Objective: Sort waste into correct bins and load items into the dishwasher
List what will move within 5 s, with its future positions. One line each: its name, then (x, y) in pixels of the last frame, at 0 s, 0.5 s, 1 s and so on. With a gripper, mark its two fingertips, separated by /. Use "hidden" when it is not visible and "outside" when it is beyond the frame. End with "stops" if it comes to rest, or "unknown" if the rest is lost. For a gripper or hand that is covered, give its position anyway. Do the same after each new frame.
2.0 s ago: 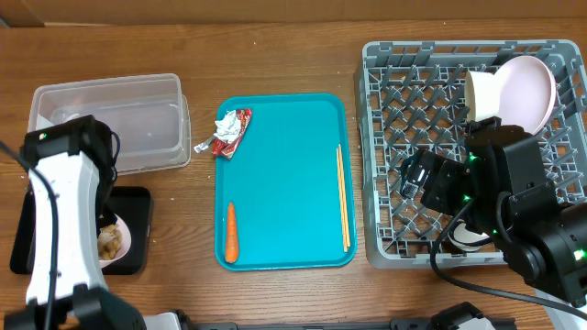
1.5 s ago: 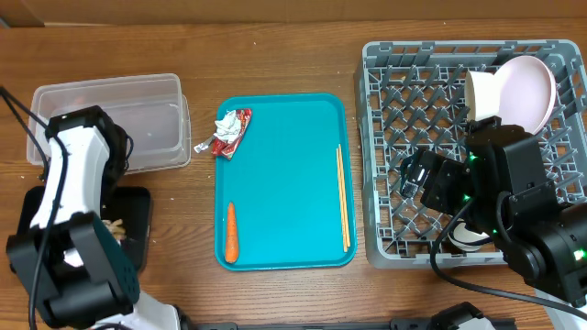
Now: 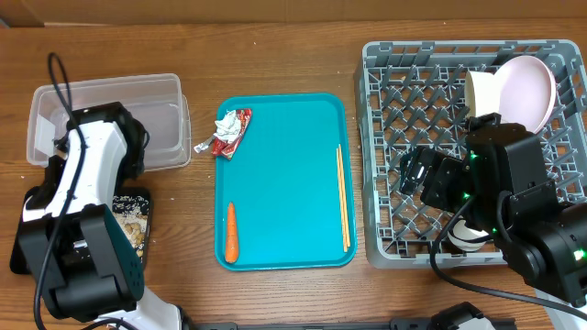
small pink bowl: (53, 218) (52, 212) (52, 207) (53, 204) (54, 204) (56, 204) (95, 200) (190, 190) (286, 180) (353, 171) (386, 154)
robot's left gripper: (27, 208)/(28, 208) (30, 197)/(31, 197) (32, 195)/(32, 195) (33, 187)/(34, 188) (33, 188)/(33, 188) (31, 189)/(31, 189) (45, 191)/(45, 191) (105, 168)/(105, 168) (281, 134)/(281, 135) (316, 147)/(316, 148) (336, 144)/(339, 146)
robot's right gripper: (405, 171)/(458, 184) (405, 170)/(458, 183) (404, 169)/(458, 182) (404, 168)/(457, 181) (404, 168)/(457, 181) (404, 168)/(457, 181) (404, 167)/(457, 180) (401, 169)/(455, 179) (367, 180)/(406, 176) (379, 181)/(408, 179) (398, 164)/(400, 164)

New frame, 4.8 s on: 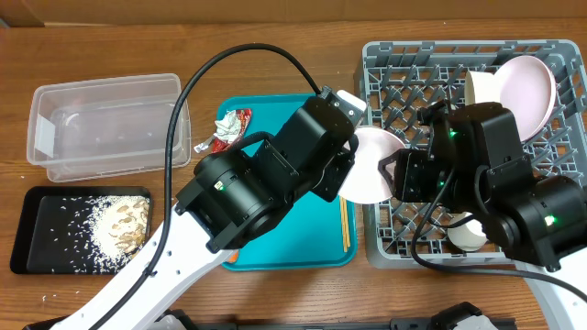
small pink bowl: (369, 165) (413, 138) (482, 86) (441, 63) (434, 67) (449, 75) (448, 71) (441, 65) (450, 85) (443, 92) (438, 96)
robot's left gripper: (333, 146)/(334, 146) (308, 134)/(361, 167) (210, 121)/(283, 155) (203, 140)/(272, 174) (192, 159)/(257, 193) (187, 165)/(252, 200) (188, 165)/(252, 200) (185, 169)/(248, 204) stops
robot's right gripper: (385, 173)/(399, 172) (440, 146)/(440, 146) (532, 101)/(532, 101) (472, 65)/(472, 65) (451, 66)/(452, 66) (485, 70)/(485, 70) (471, 54)/(471, 53) (451, 50)/(451, 50) (470, 76)/(470, 76) (461, 78)/(461, 78) (452, 83)/(453, 83)

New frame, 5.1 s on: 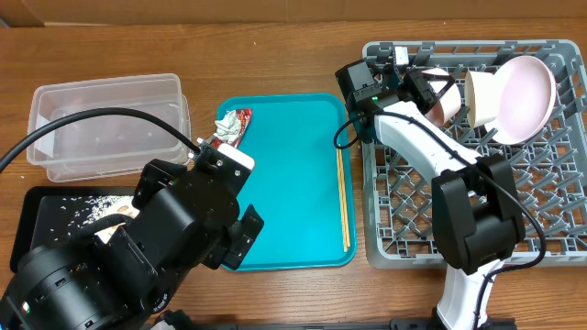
small pink bowl: (437, 96) (442, 98) (443, 101) (427, 109) (420, 110) (413, 116) hidden (404, 126) stops
robot's left gripper: (186, 173)/(248, 209) (186, 173)/(247, 209) (186, 173)/(247, 209) (185, 174)/(247, 210) (184, 176)/(245, 212) (184, 176)/(245, 212) (184, 175)/(246, 210) (142, 161)/(218, 191) (143, 160)/(219, 190) (156, 165)/(219, 187) (166, 172)/(215, 190)
robot's right gripper: (452, 83)/(453, 82) (453, 85)/(453, 84) (459, 85)/(460, 84) (422, 99)/(433, 79) (415, 101)/(434, 74) (398, 90)/(430, 64) (396, 115)/(436, 95) (395, 121)/(457, 125) (427, 155)/(490, 159) (465, 131)/(489, 141) (514, 84)/(514, 84)

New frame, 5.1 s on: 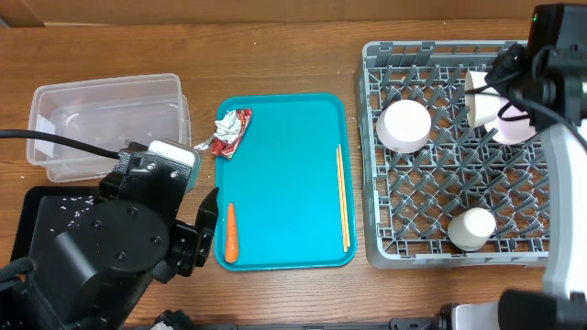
small white bowl: (482, 98) (482, 98) (482, 98) (482, 98) (463, 101) (454, 103) (449, 105) stops
robot's left gripper: (165, 172)/(216, 191) (165, 172)/(217, 191) (176, 176)/(222, 195) (176, 177)/(223, 196) (177, 177)/(223, 196) (175, 175)/(227, 196) (167, 166)/(233, 191) (165, 159)/(237, 185) (197, 153)/(265, 172) (152, 141)/(219, 135) (144, 148)/(209, 139)
robot's right gripper: (511, 81)/(511, 82) (502, 91)/(502, 91) (462, 94)/(462, 94) (487, 77)/(489, 78) (482, 93)/(482, 93) (456, 85)/(456, 85) (467, 98)/(469, 98) (449, 132)/(449, 132) (441, 146)/(445, 146) (419, 186)/(435, 184) (345, 208)/(360, 205)

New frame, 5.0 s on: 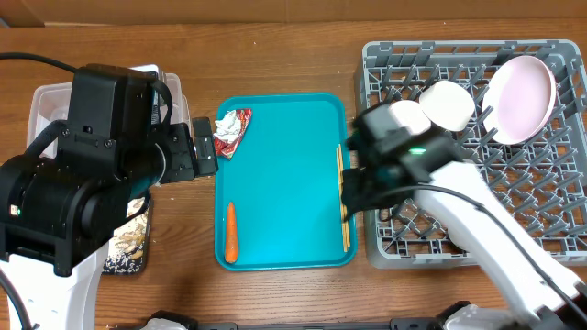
wooden chopstick: (341, 200) (341, 200) (341, 200) (341, 200) (335, 201) (335, 201) (335, 201) (331, 201) (329, 199) (338, 190) (379, 157)
robot's right gripper: (345, 208)/(360, 205) (330, 212)/(345, 210) (332, 210)/(355, 206) (333, 206)/(354, 202) (328, 211)/(346, 206) (329, 216)/(346, 211) (324, 210)/(338, 206) (326, 214)/(338, 210) (329, 212)/(335, 210) (330, 195)/(331, 195) (371, 157)/(372, 157)

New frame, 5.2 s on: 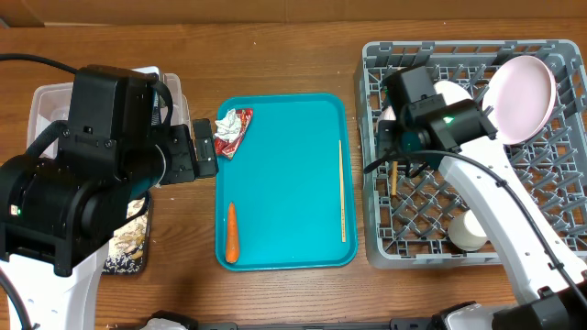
wooden chopstick: (395, 144) (391, 157) hidden hidden hidden hidden hidden hidden hidden hidden hidden
wooden chopstick: (342, 192) (342, 192) (342, 192) (342, 192) (341, 190) (339, 187) (369, 172) (386, 163) hidden hidden (377, 179)
robot's left gripper: (144, 149)/(209, 140) (144, 149)/(209, 140) (144, 149)/(209, 140) (144, 149)/(209, 140) (144, 149)/(209, 140) (144, 149)/(209, 140) (144, 149)/(209, 140) (144, 149)/(209, 140) (160, 168)/(221, 159) (222, 241)/(256, 233) (223, 243)/(243, 238)
robot's right gripper: (398, 149)/(398, 149) (382, 168)/(397, 166) (330, 184)/(351, 179) (334, 198)/(352, 195) (334, 196)/(344, 194) (343, 191)/(343, 190) (384, 152)/(384, 152) (375, 167)/(395, 164) (357, 153)/(404, 152) (360, 158)/(408, 163) (361, 159)/(409, 165)

